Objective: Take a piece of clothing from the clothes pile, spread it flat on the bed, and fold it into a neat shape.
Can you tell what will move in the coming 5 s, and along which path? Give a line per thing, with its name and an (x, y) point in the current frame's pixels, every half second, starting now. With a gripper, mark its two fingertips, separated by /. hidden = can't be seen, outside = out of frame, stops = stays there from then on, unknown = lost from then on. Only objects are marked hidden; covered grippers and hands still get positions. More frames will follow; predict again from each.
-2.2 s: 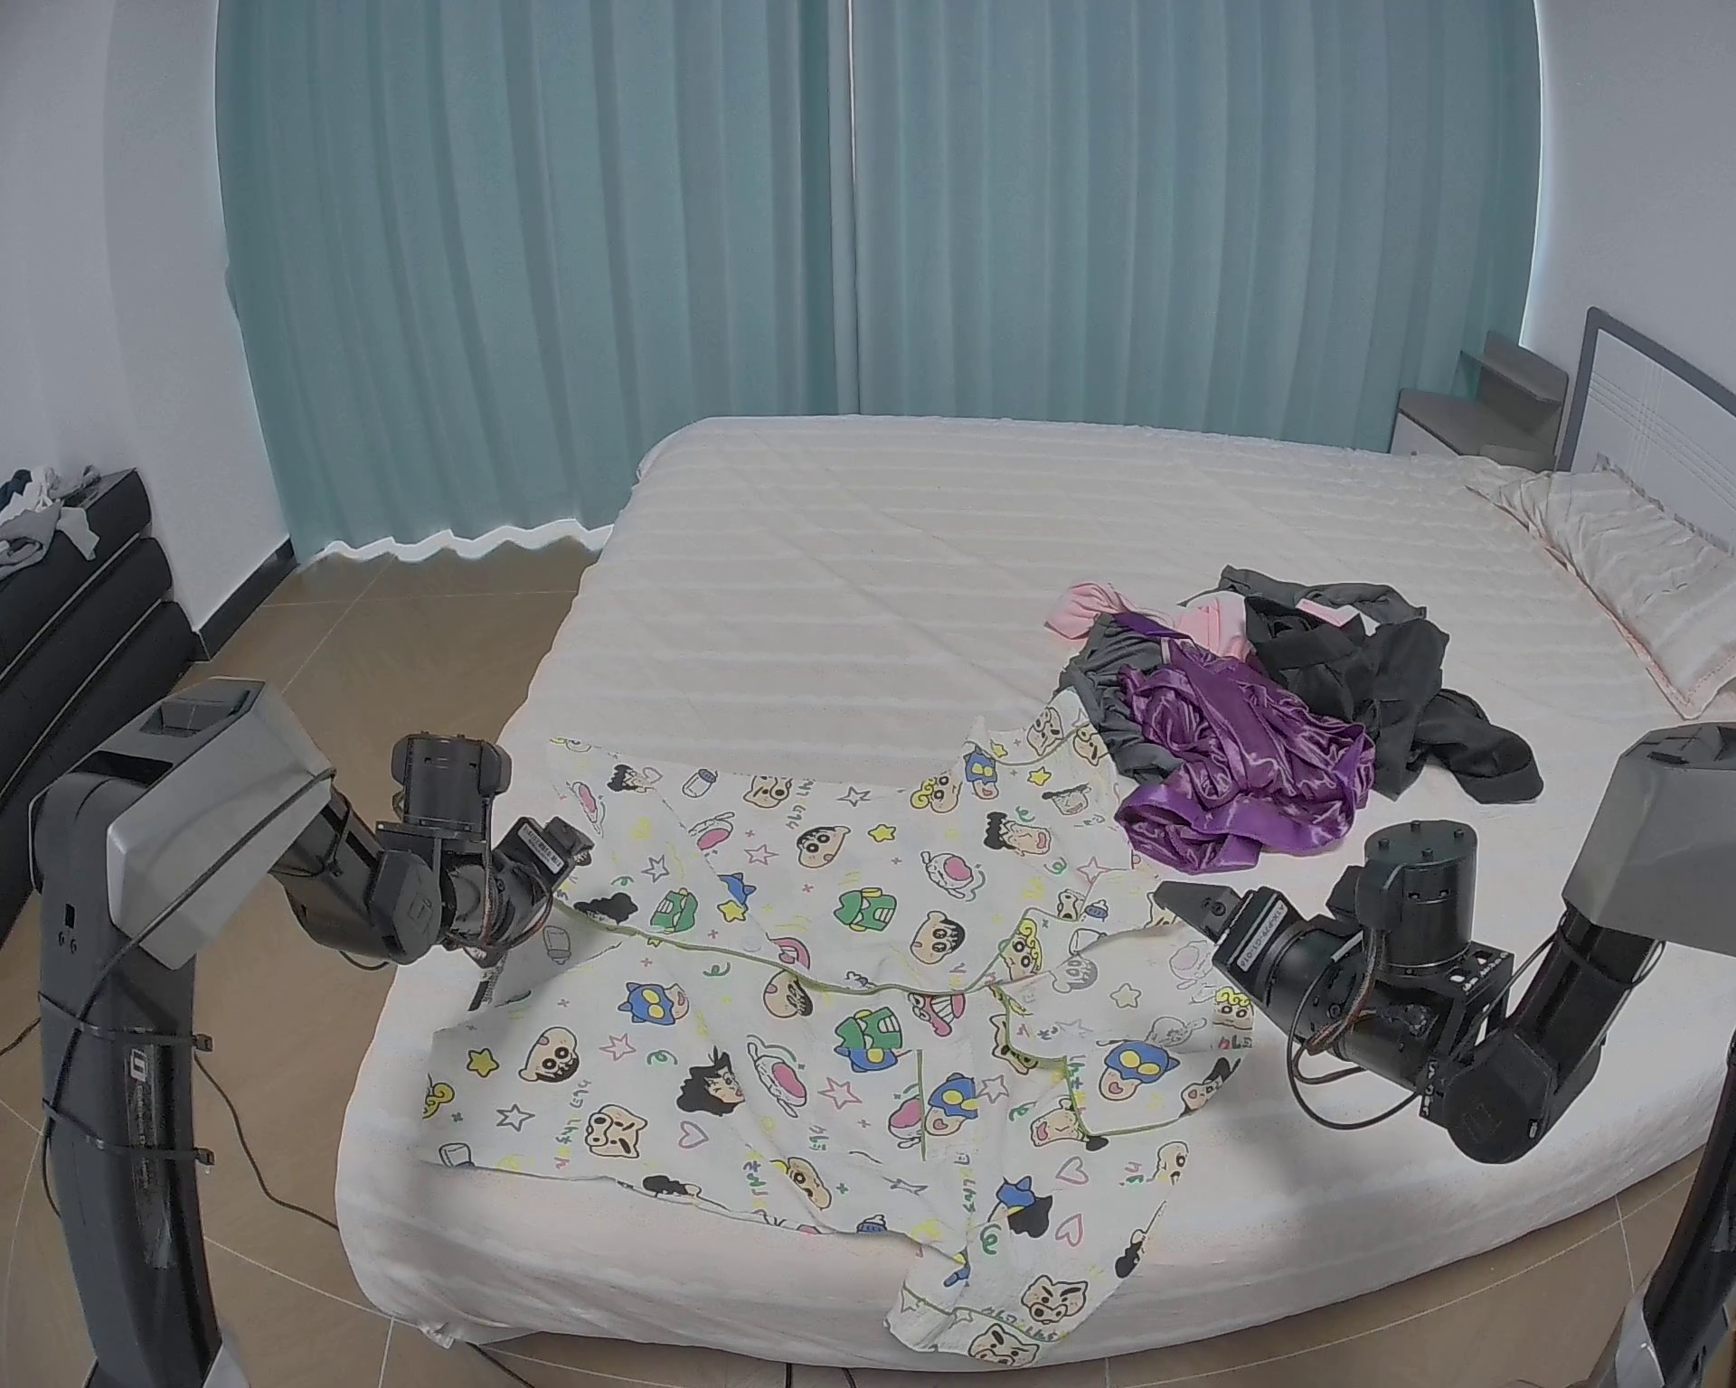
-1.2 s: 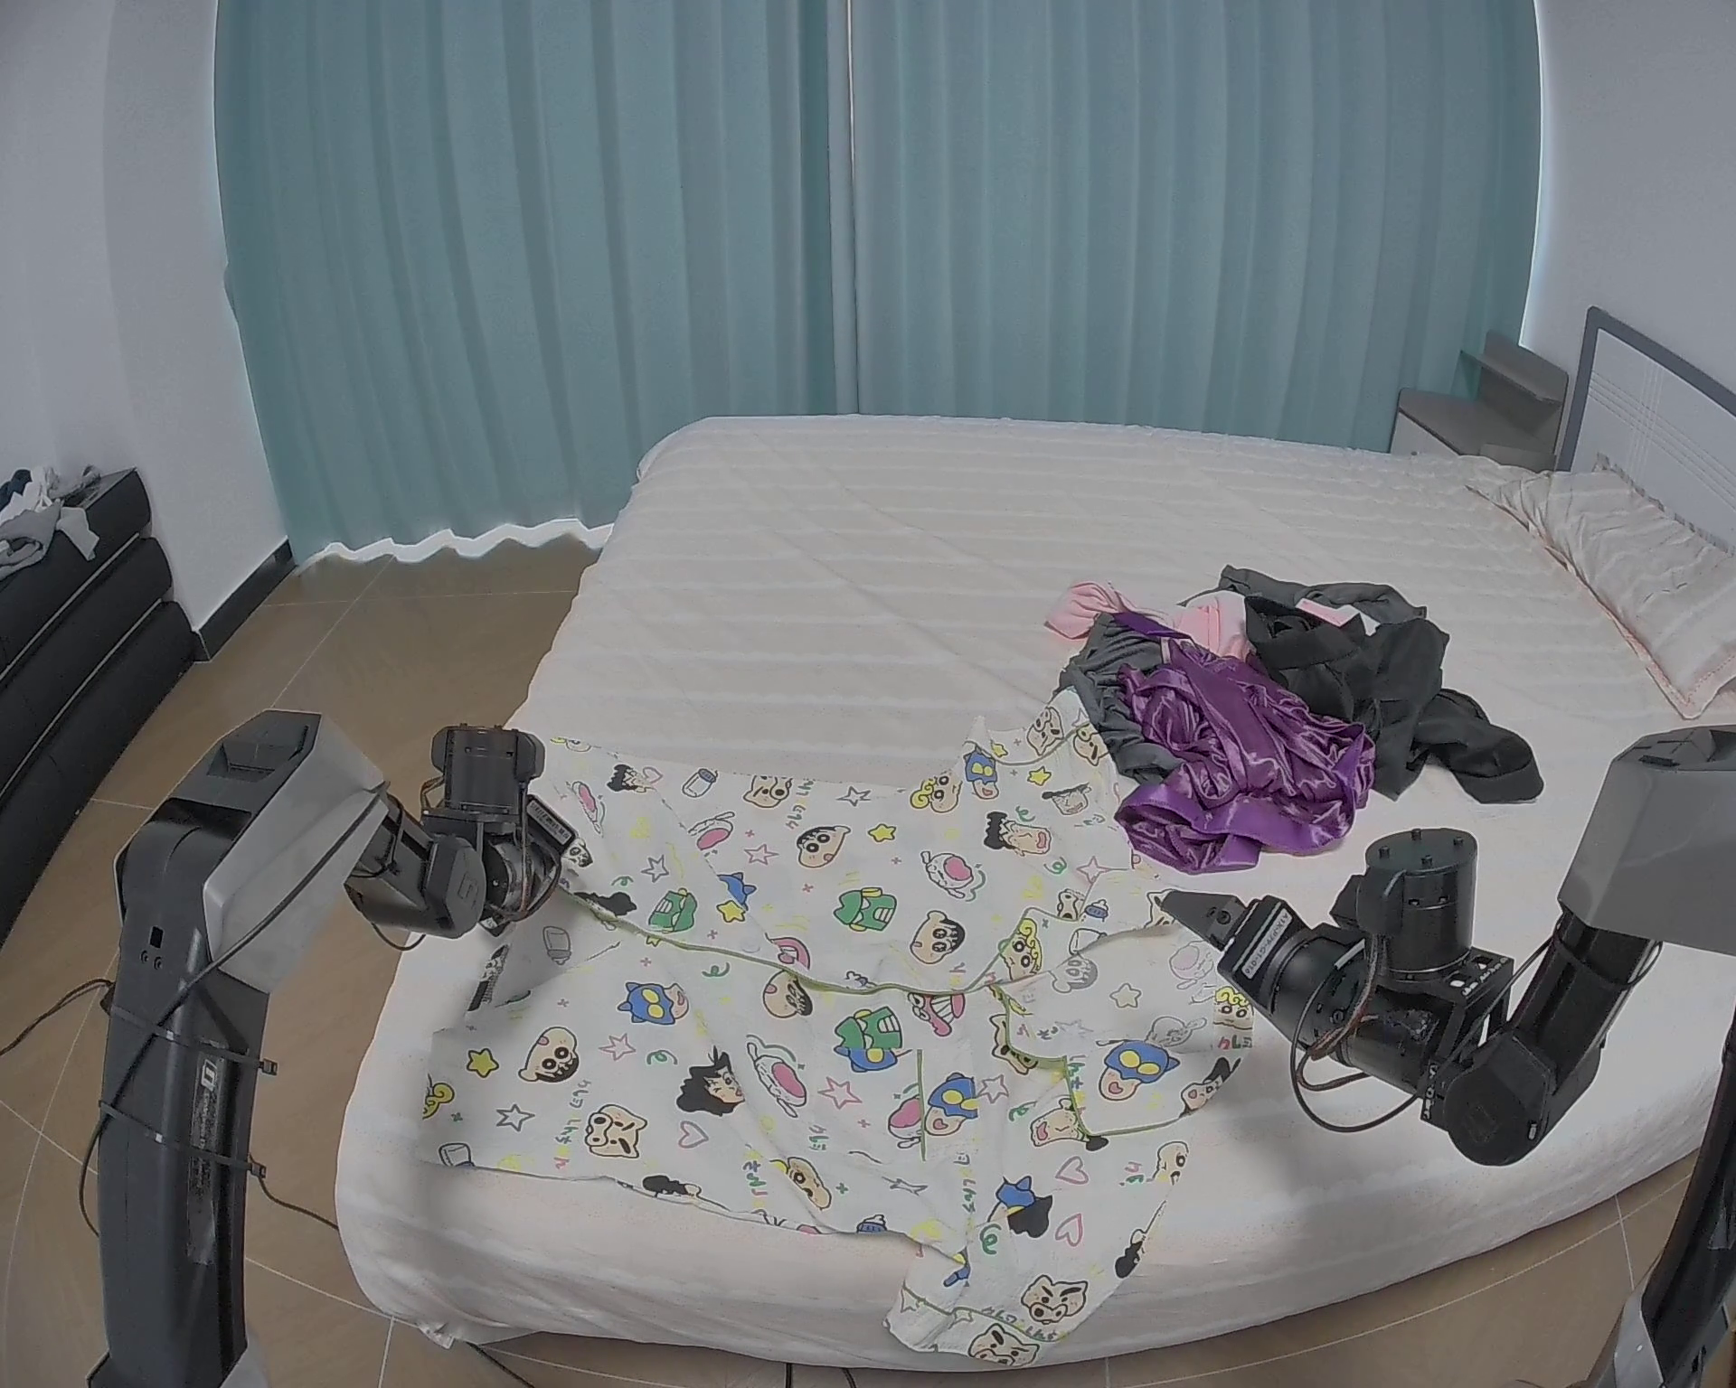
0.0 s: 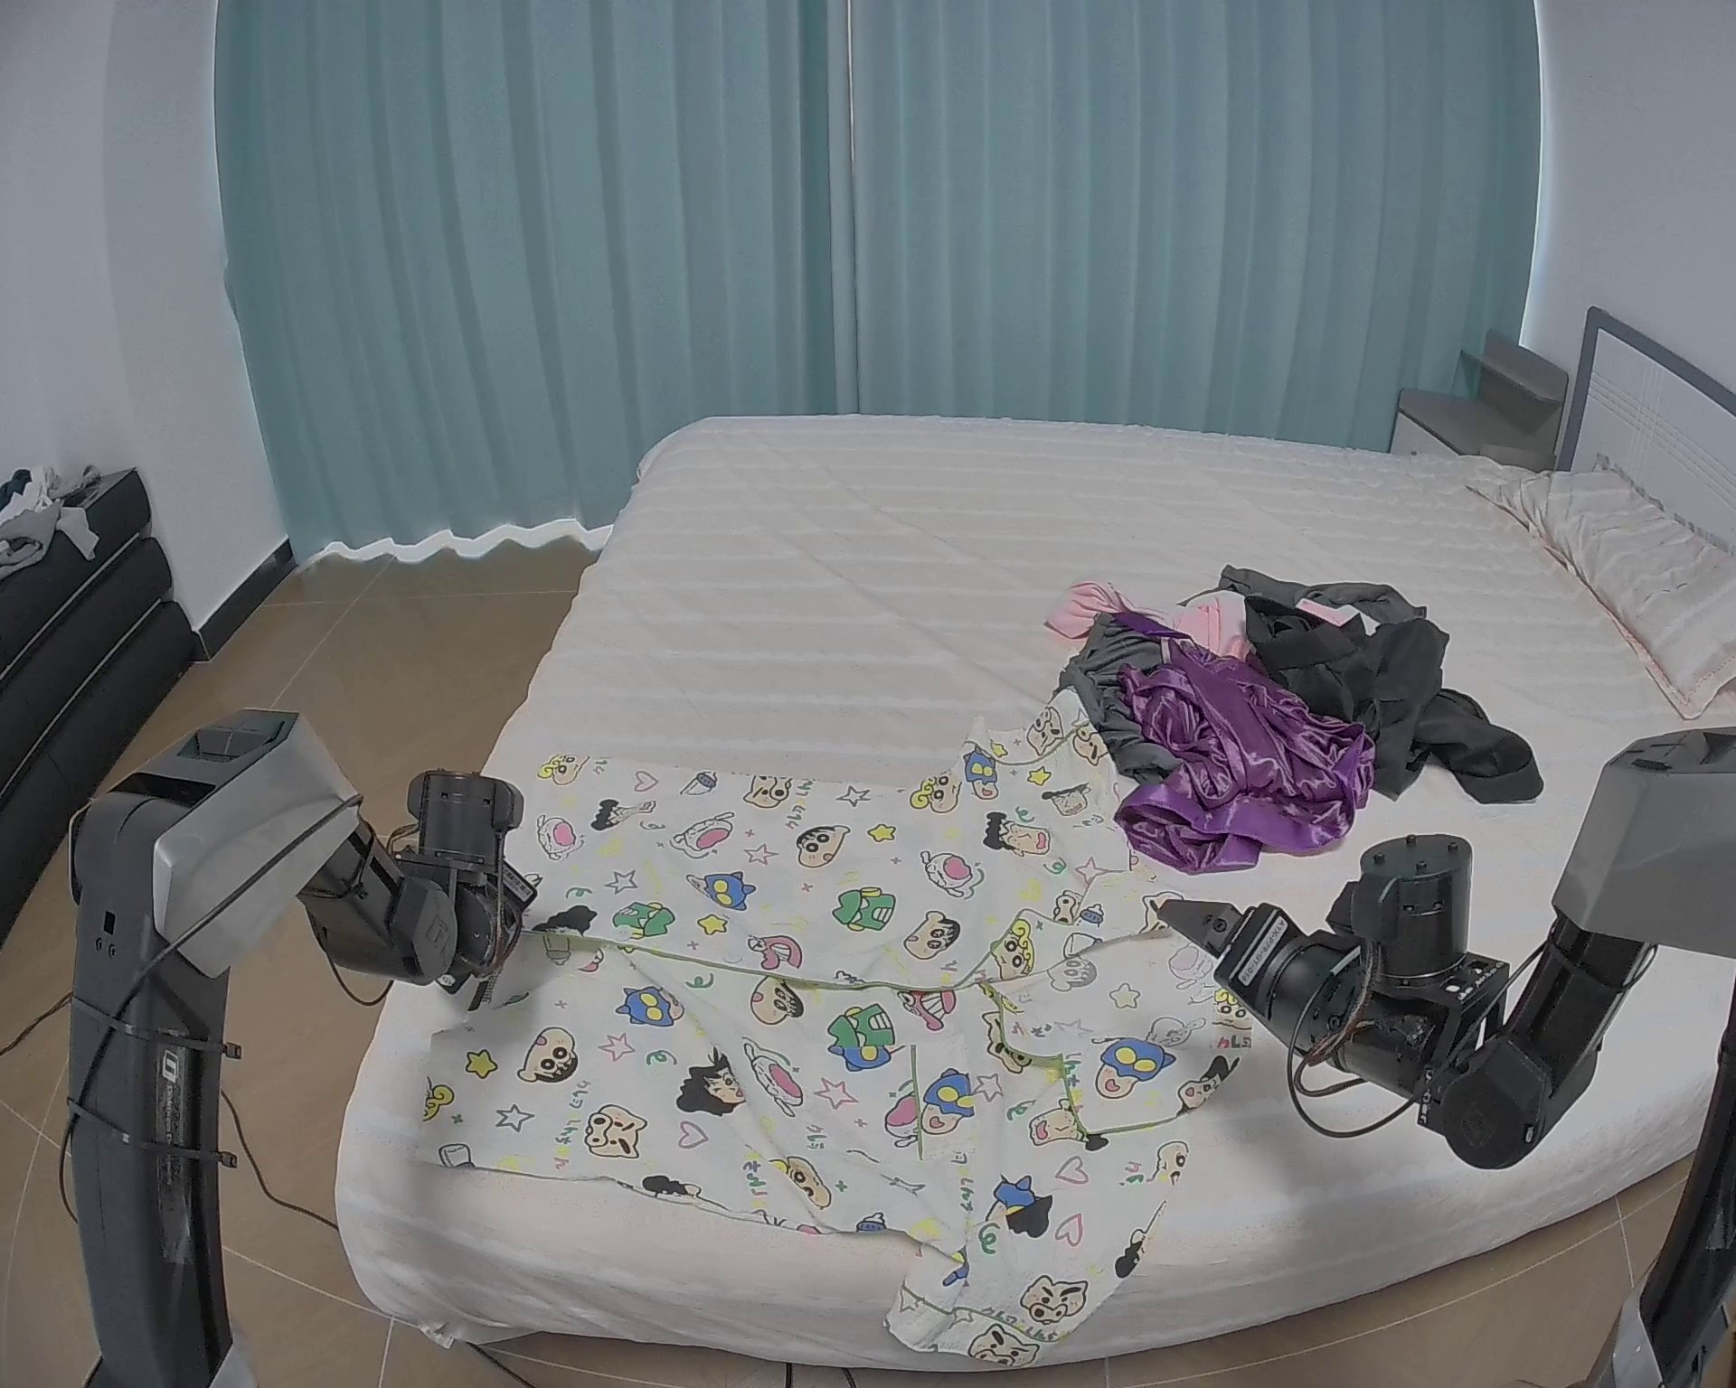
robot's left gripper: (478, 919)/(481, 915) (473, 914)/(476, 910) (422, 933)/(481, 844) (434, 1038)/(500, 950) (416, 1054)/(490, 971) (426, 1044)/(501, 968) (466, 1030)/(470, 1026) (535, 1085)/(539, 1082) (597, 1141)/(602, 1140) (571, 1179)/(681, 1141) (548, 1138)/(657, 1091)

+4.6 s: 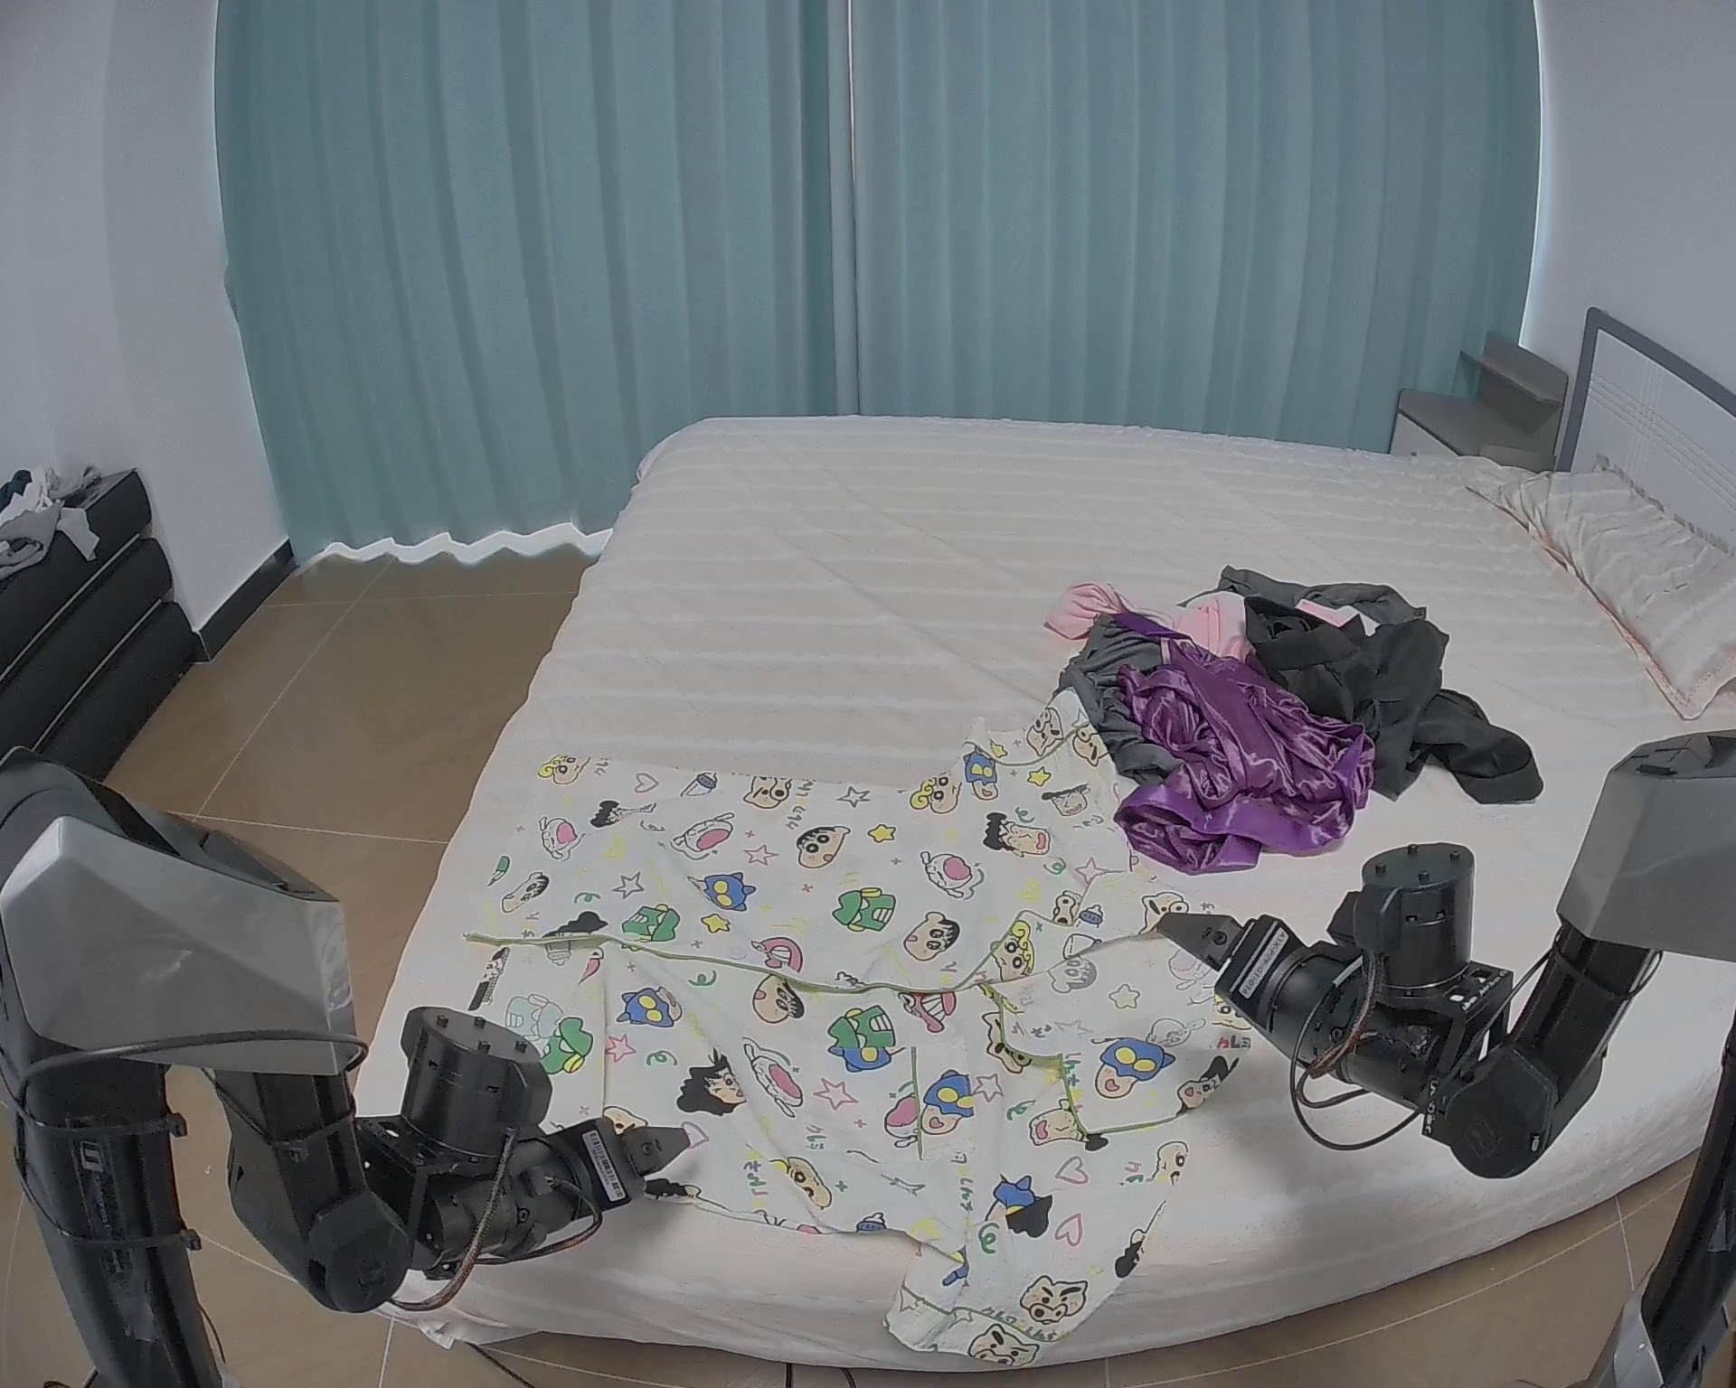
robot's left gripper: (567, 1177)/(679, 1137) (537, 1118)/(642, 1066) (493, 1063)/(574, 980) (511, 1101)/(593, 1021) (530, 1084)/(583, 1028) (539, 1024)/(542, 1020) (503, 958)/(507, 955) (452, 925)/(457, 923) (391, 942)/(466, 884) (432, 975)/(495, 909) (459, 1005)/(529, 954)

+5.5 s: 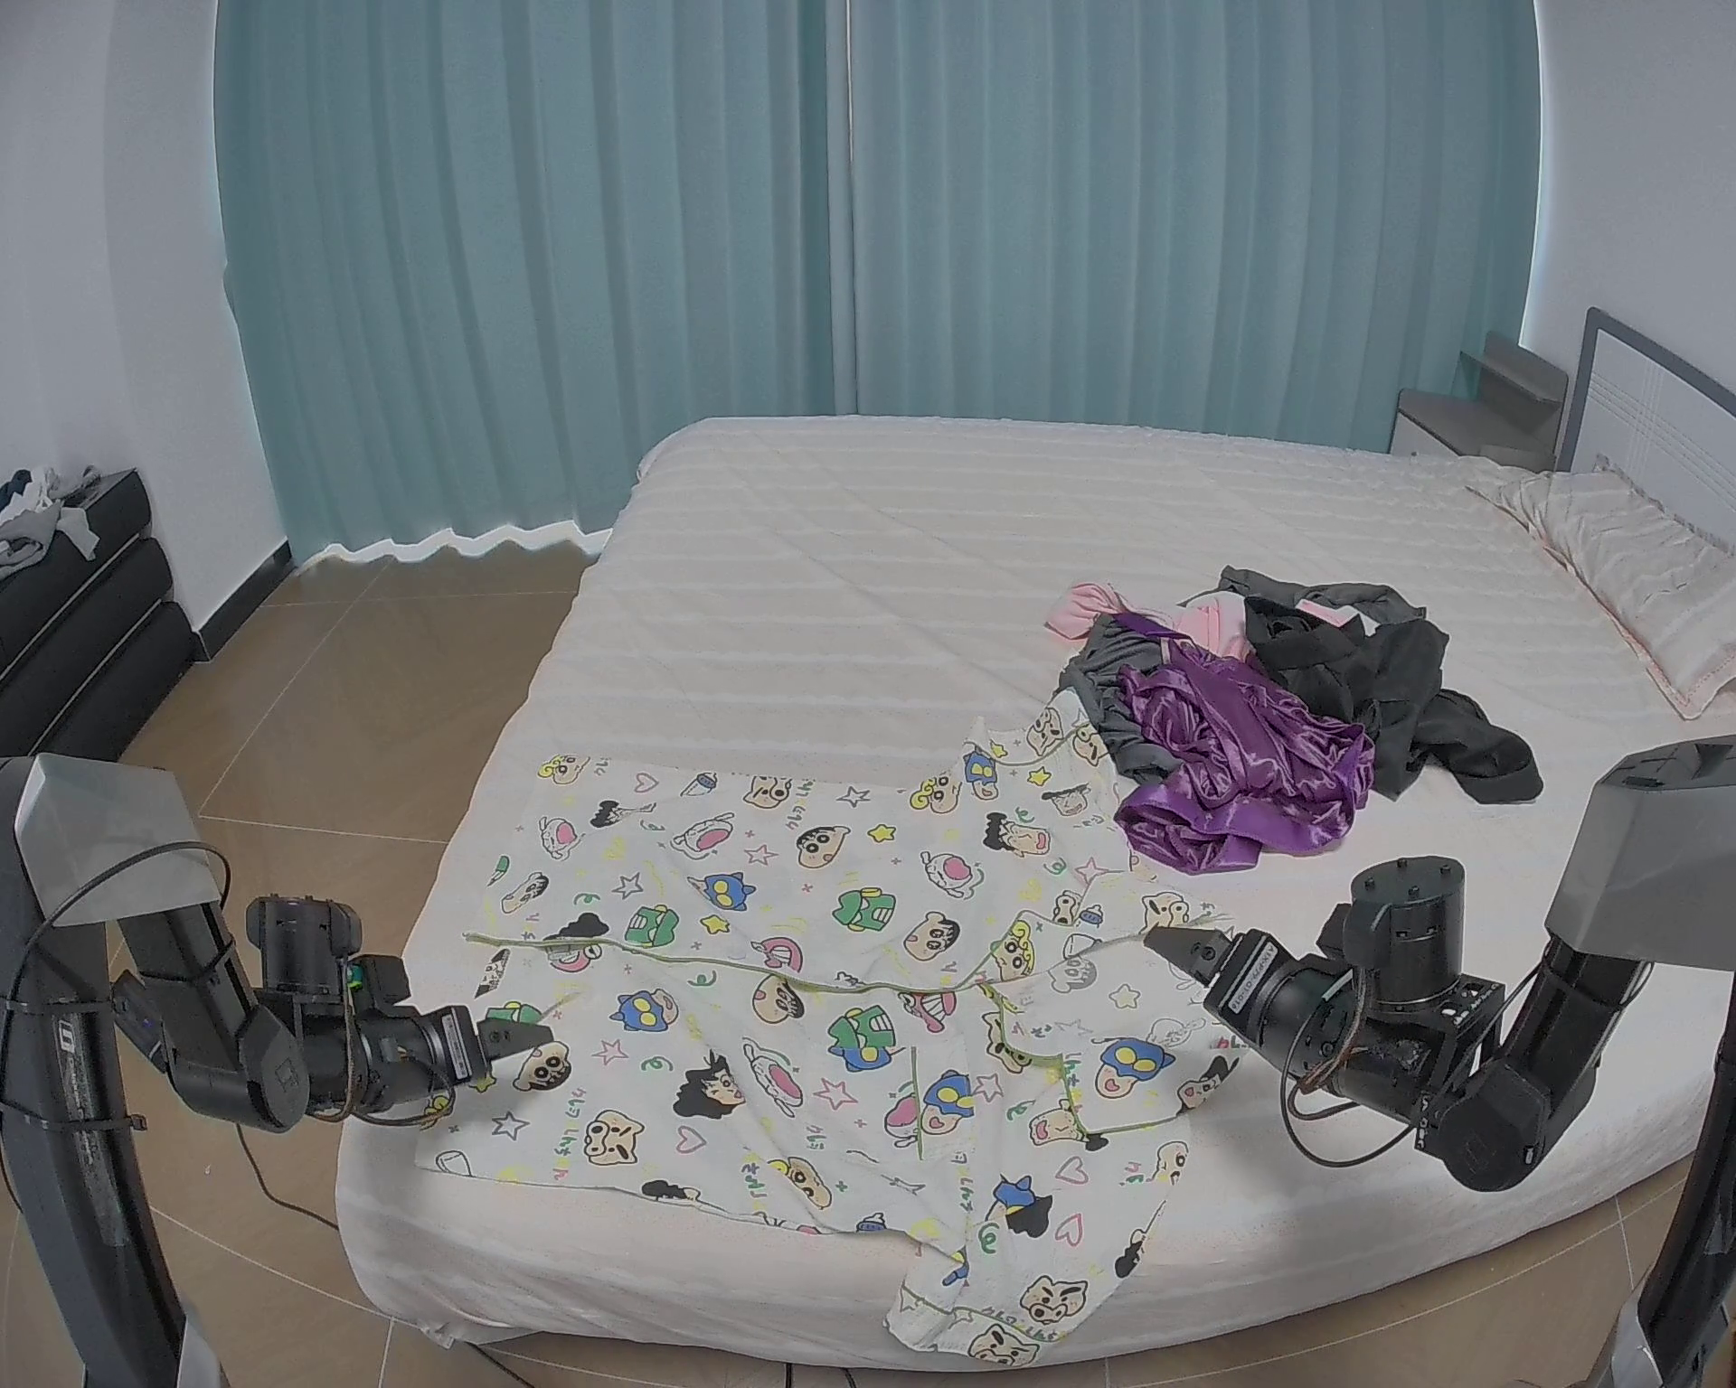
robot's left gripper: (466, 1061)/(547, 1034) (453, 1071)/(540, 1055) (416, 973)/(490, 924) (443, 1003)/(520, 959) (479, 1028)/(560, 989) (495, 968)/(571, 924) (409, 924)/(475, 865) (373, 976)/(433, 905) (397, 1094)/(461, 1016) (410, 1118)/(488, 1050) (449, 1121)/(538, 1062)
robot's right gripper: (1155, 937)/(1233, 1005) (1156, 936)/(1234, 1005) (1155, 937)/(1233, 1005) (1156, 937)/(1233, 1006) (1155, 939)/(1233, 1007) (1154, 944)/(1232, 1012) (1153, 945)/(1231, 1012) (1154, 946)/(1233, 1013) (1150, 965)/(1231, 1029) (1135, 981)/(1219, 1042) (1134, 981)/(1217, 1042)

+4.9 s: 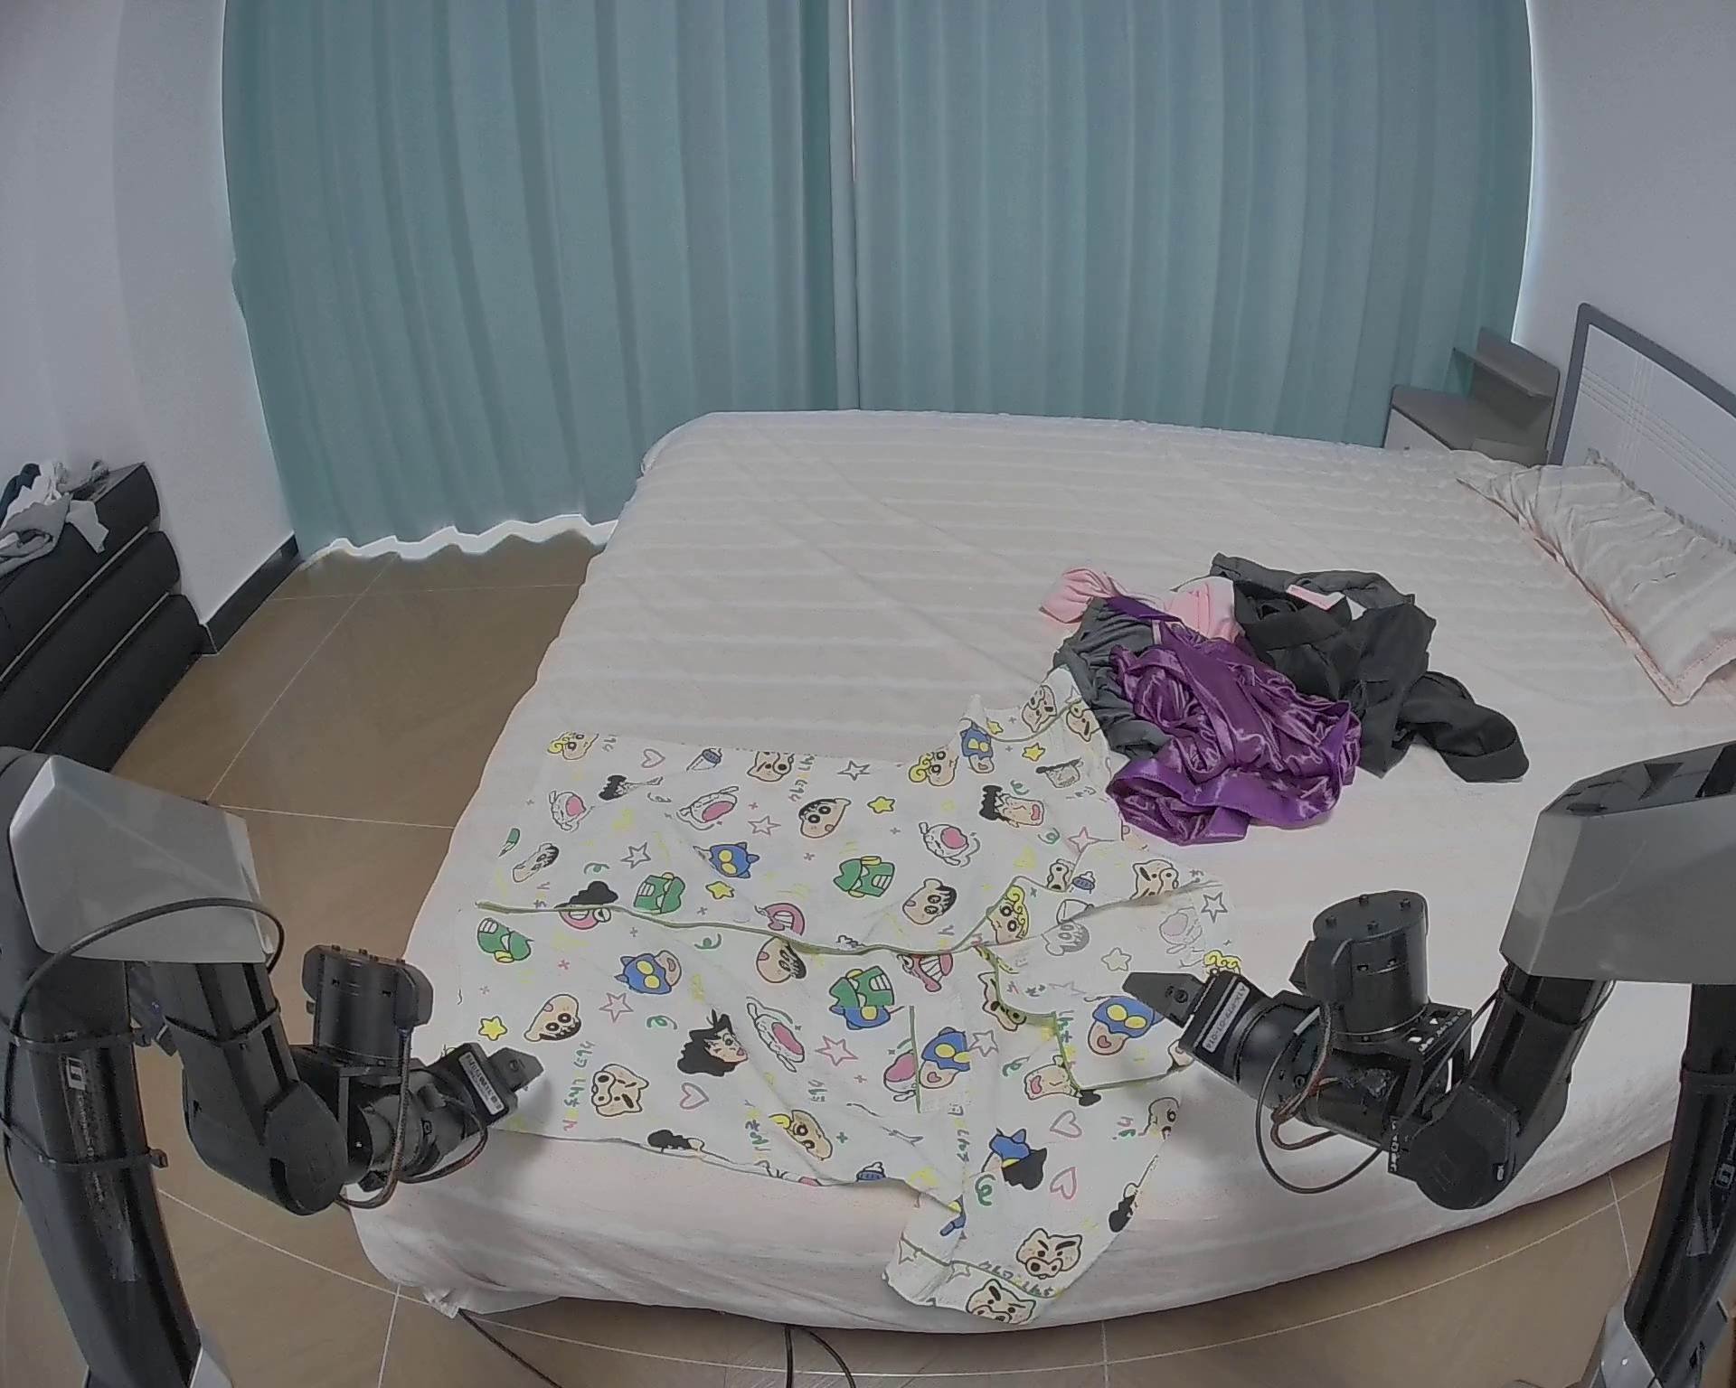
white cartoon-print pajama shirt: (852, 973) (852, 973) (850, 970) (849, 968) (850, 967) (853, 957) (854, 937) stops
robot's left gripper: (442, 1125)/(534, 1069) (452, 1097)/(504, 1058) (420, 1029)/(423, 1026) (419, 1034)/(422, 1031) (421, 1038)/(423, 1035) (430, 1050)/(433, 1047) stops
robot's right gripper: (1134, 981)/(1217, 1042) (1132, 986)/(1217, 1045) (1098, 1034)/(1195, 1071) (1078, 1063)/(1183, 1081) (1090, 1099)/(1165, 1098) (1141, 1013)/(1144, 1013) (1135, 900)/(1139, 901) (1107, 904)/(1182, 920) (1120, 963)/(1223, 980) (1081, 1140)/(1190, 1125) (1065, 1153)/(1159, 1138)

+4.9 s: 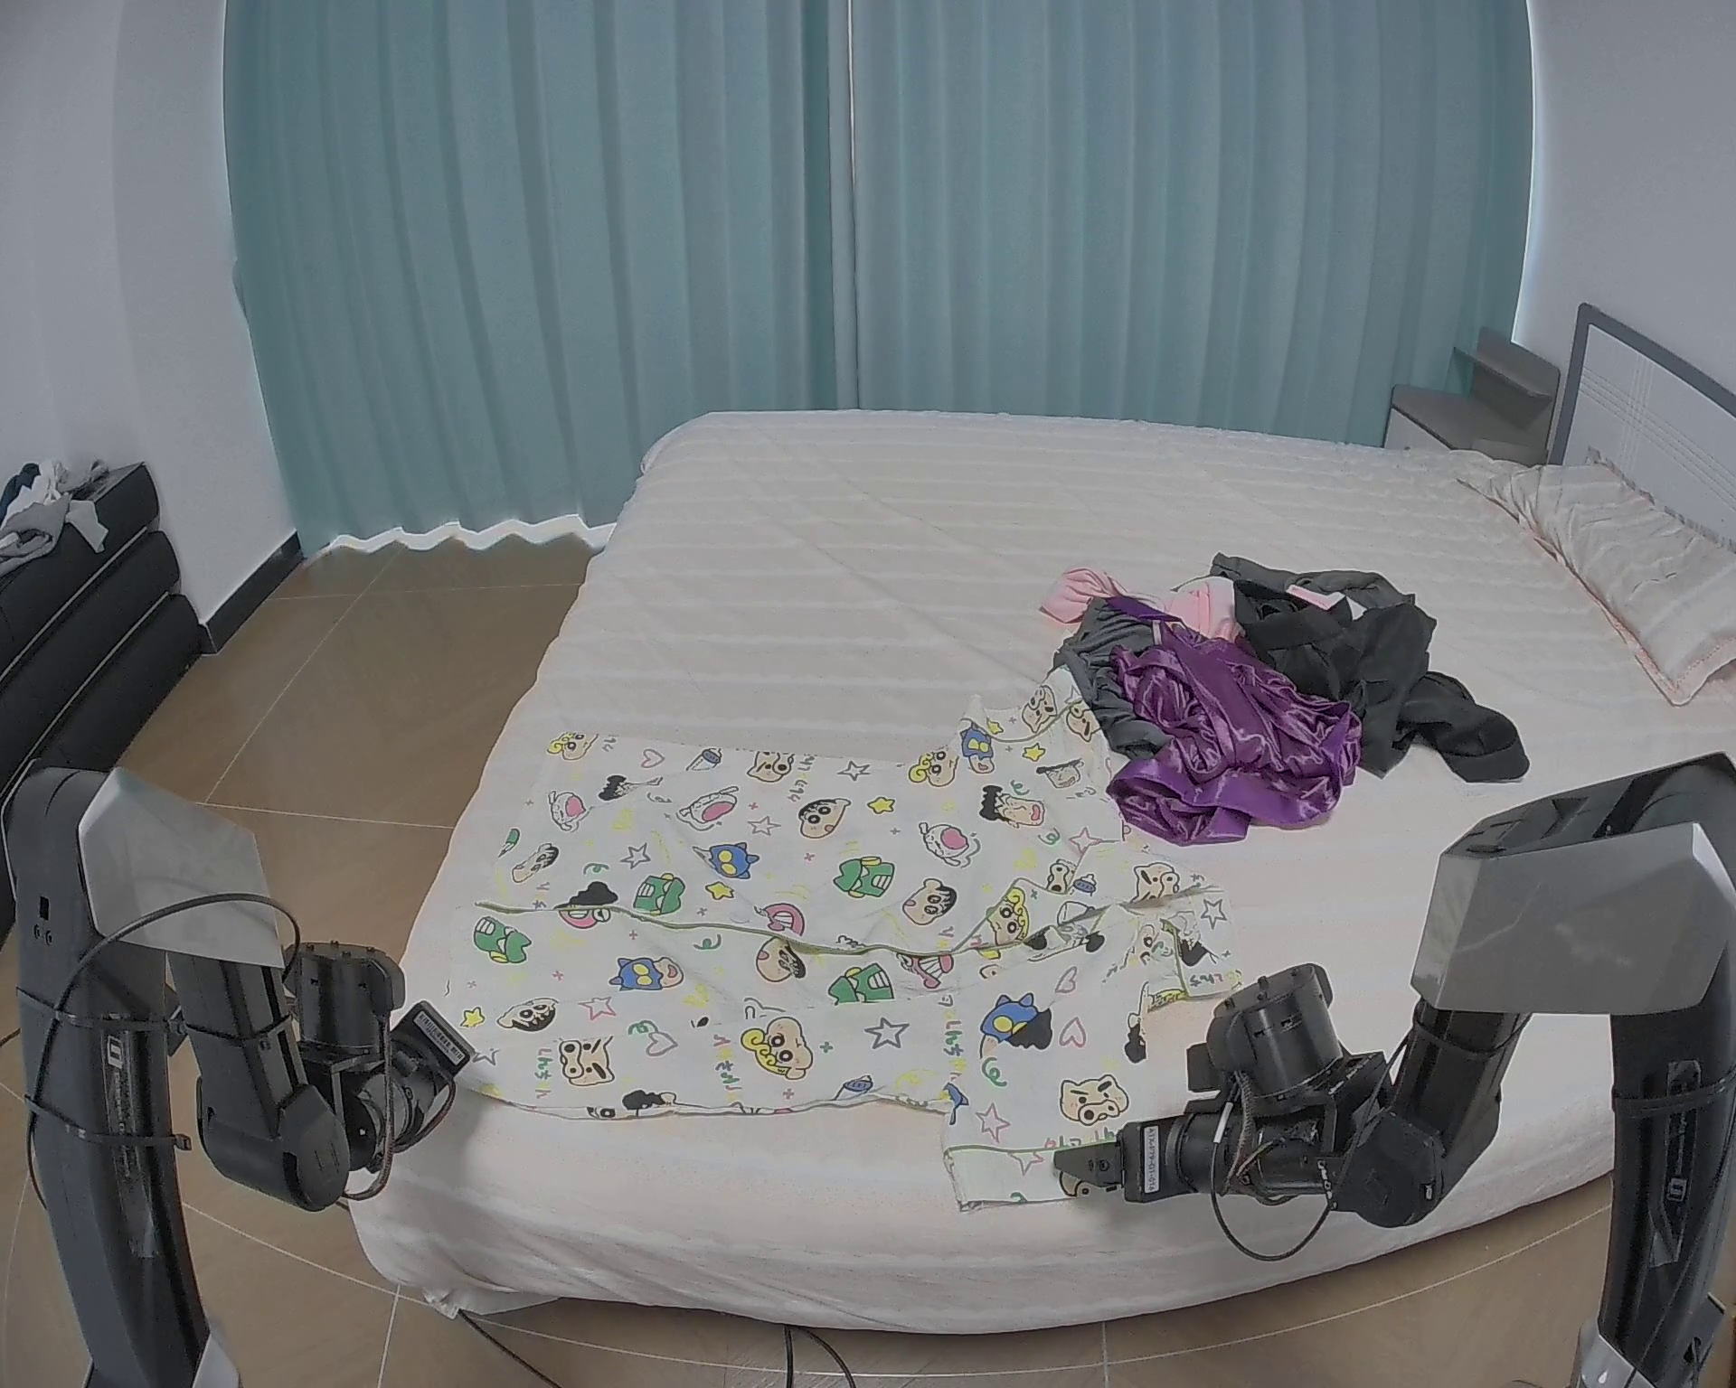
white cartoon-print pajama shirt: (854, 930) (853, 938) (852, 947) (849, 954) (849, 975) (847, 1000) (845, 1011) (844, 994) (842, 970) stops
robot's left gripper: (435, 1051)/(437, 1048) (434, 1049)/(437, 1046) (416, 1041)/(420, 1038) (400, 1075)/(403, 1073) (394, 1113)/(398, 1112) (388, 1146)/(392, 1146) (382, 1193)/(388, 1193) (389, 1085)/(393, 1084) (430, 1073)/(434, 1071) (407, 1064)/(411, 1062) (410, 1037)/(414, 1034)
robot's right gripper: (1063, 1153)/(1172, 1136) (1119, 1150)/(1124, 1149) (1173, 1150)/(1179, 1149) (1218, 1186)/(1224, 1185) (1228, 1236)/(1234, 1234) (1237, 1268)/(1242, 1265) (1224, 1290)/(1230, 1287) (1191, 1186)/(1197, 1184) (1186, 1113)/(1192, 1113) (1186, 1065)/(1191, 1066) (1173, 1028)/(1178, 1029)

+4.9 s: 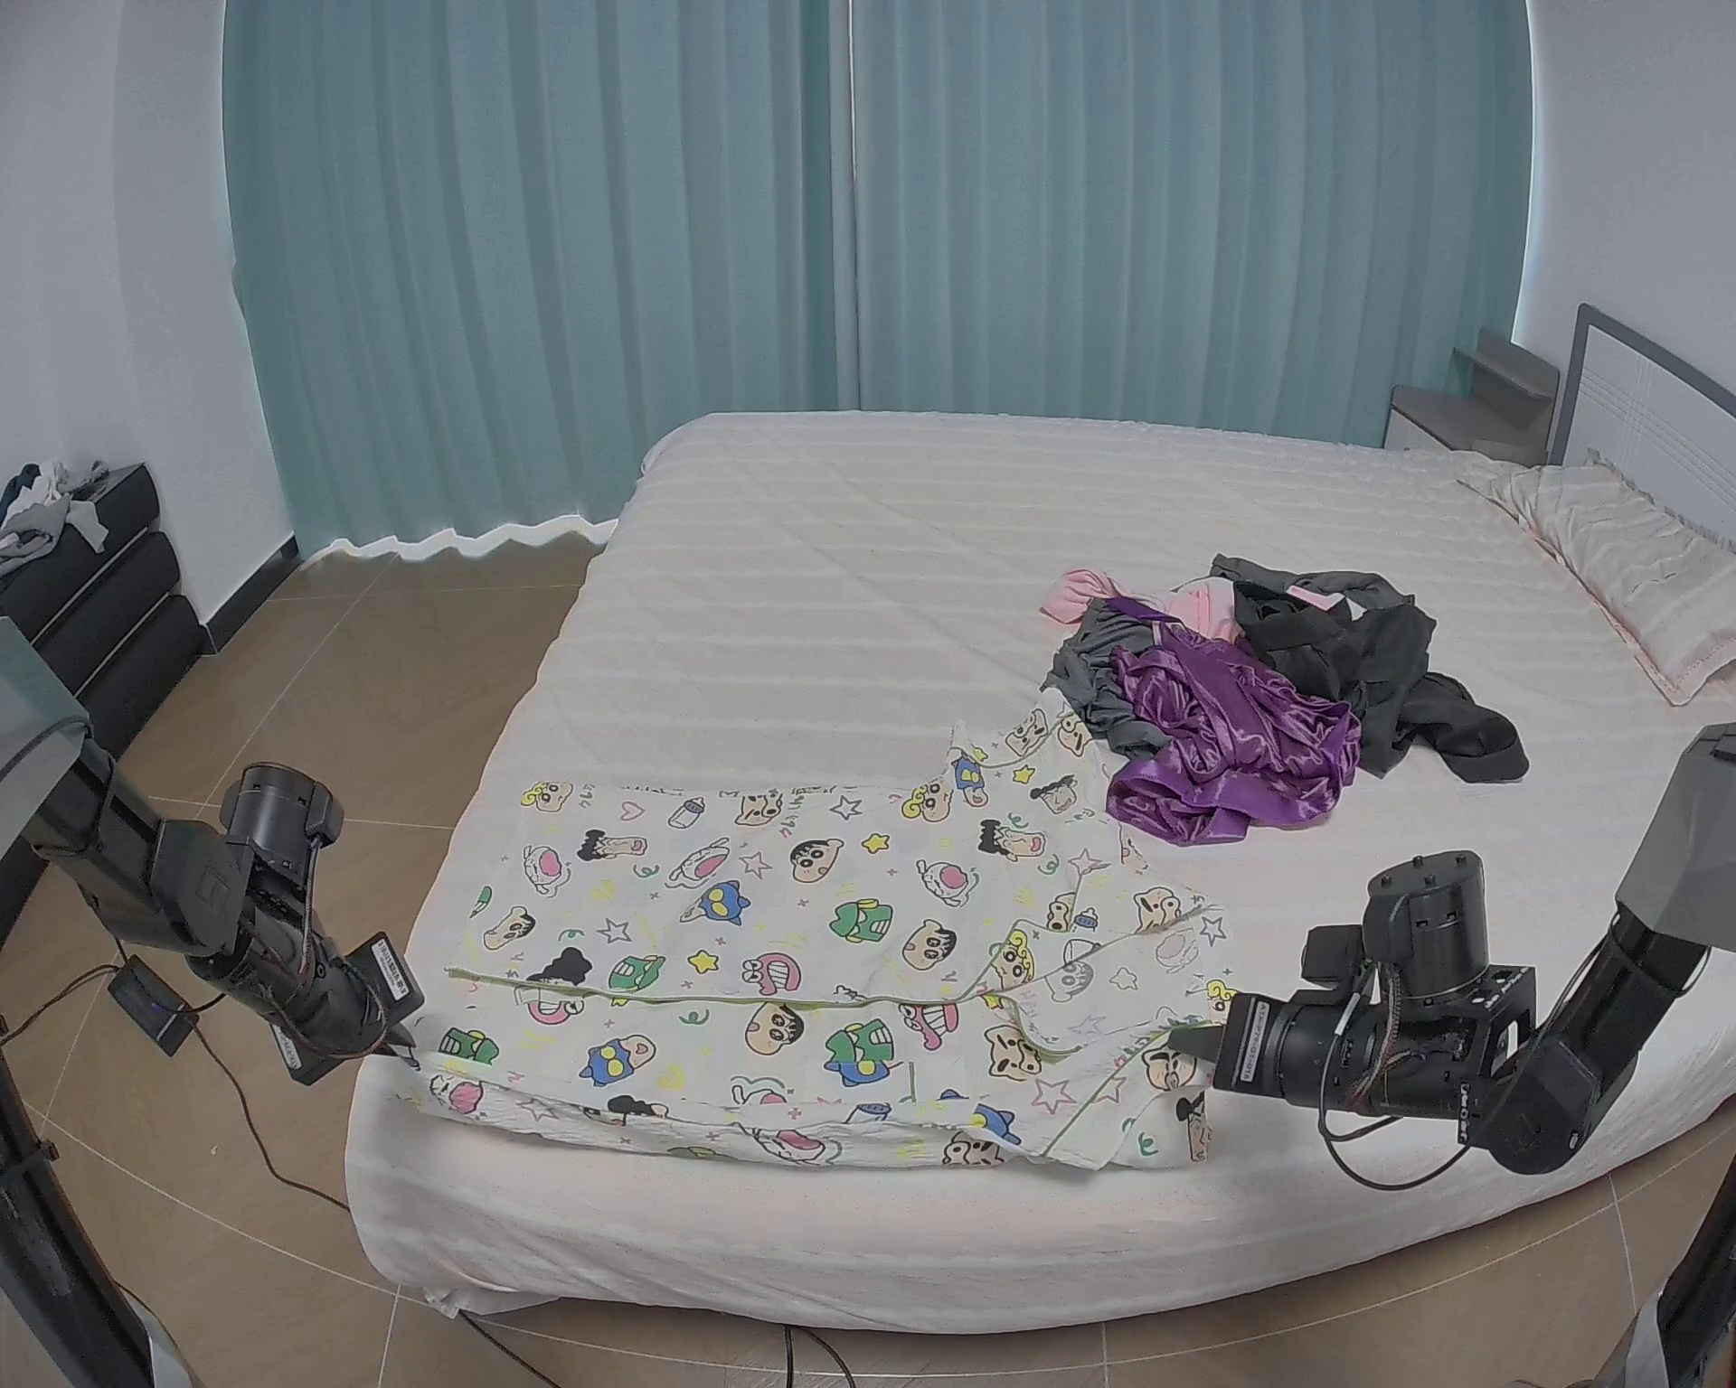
robot's left gripper: (405, 1047)/(409, 1045) (435, 984)/(438, 981) (466, 948)/(469, 945) (474, 938)/(477, 935) (456, 962)/(509, 904) (431, 988)/(494, 888) (467, 1061)/(518, 940) (470, 1076)/(520, 956) stops
robot's right gripper: (1176, 1039)/(1181, 1041) (1164, 979)/(1169, 981) (1152, 941)/(1156, 943) (1139, 919)/(1144, 921) (1104, 895)/(1182, 929) (1110, 874)/(1189, 953) (1104, 910)/(1179, 997) (1089, 910)/(1162, 995) (1121, 965)/(1125, 968) (1146, 963)/(1150, 967) (1104, 899)/(1186, 978)

